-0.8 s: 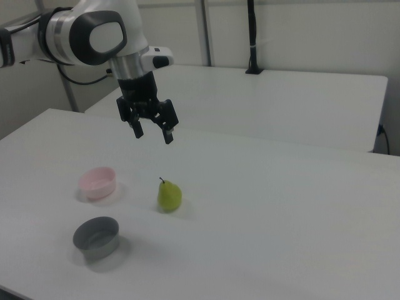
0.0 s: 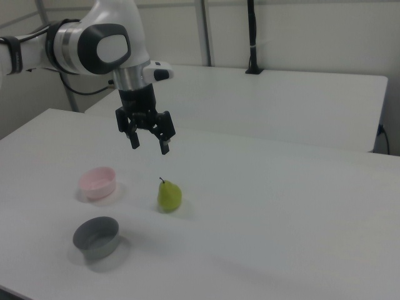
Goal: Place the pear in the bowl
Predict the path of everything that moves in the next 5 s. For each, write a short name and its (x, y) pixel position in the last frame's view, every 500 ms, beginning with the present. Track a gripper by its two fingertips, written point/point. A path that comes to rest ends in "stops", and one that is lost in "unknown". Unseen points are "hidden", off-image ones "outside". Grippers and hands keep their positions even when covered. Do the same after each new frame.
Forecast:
green pear: (169, 196) (169, 196) (169, 196) (169, 196) (168, 195) (148, 181) (118, 160) (97, 149) (95, 162) (95, 169) (96, 175)
gripper: (165, 152)/(138, 148) (167, 164)/(140, 160) (175, 187)/(149, 185) (179, 199)/(154, 198) (178, 200)/(158, 200) (180, 186)/(161, 186) (160, 149)/(140, 150) (98, 155)/(80, 158) (103, 165)/(85, 168) (105, 176)/(87, 178) (108, 174)/(84, 177)

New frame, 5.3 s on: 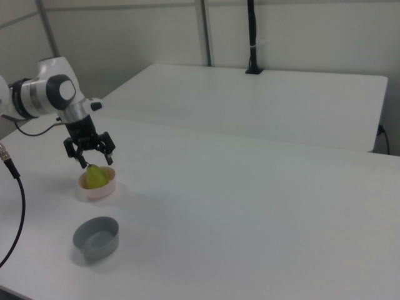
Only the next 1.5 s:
gripper: (110, 165)/(86, 168) (113, 139)/(89, 140) (120, 122)/(95, 120) (154, 132)/(128, 129)

